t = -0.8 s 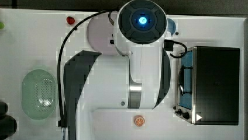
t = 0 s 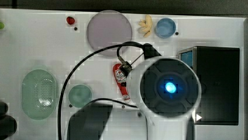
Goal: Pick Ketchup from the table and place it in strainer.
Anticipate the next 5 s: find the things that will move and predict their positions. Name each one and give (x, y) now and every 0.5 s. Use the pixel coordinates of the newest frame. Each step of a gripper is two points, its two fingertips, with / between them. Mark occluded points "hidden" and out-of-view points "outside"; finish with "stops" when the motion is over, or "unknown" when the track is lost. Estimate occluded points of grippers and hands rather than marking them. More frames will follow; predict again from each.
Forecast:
red ketchup bottle: (121, 82) hidden hidden hidden hidden hidden (121, 82) hidden hidden (92, 86) (57, 89)
gripper: (148, 93)/(128, 73) (137, 82)/(116, 75) (134, 76)/(115, 77) (135, 74)/(117, 78) (132, 78)/(116, 81) (130, 79)/(117, 82) (130, 78)/(119, 80) (137, 75)/(124, 77) (133, 76)/(117, 78) (95, 81)/(80, 83) (54, 84)/(39, 86)

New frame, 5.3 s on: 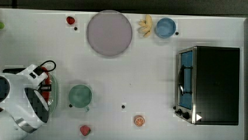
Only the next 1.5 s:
gripper: (46, 88)/(31, 88) (45, 92)/(31, 91) (48, 91)/(30, 89) (49, 87)/(28, 83)

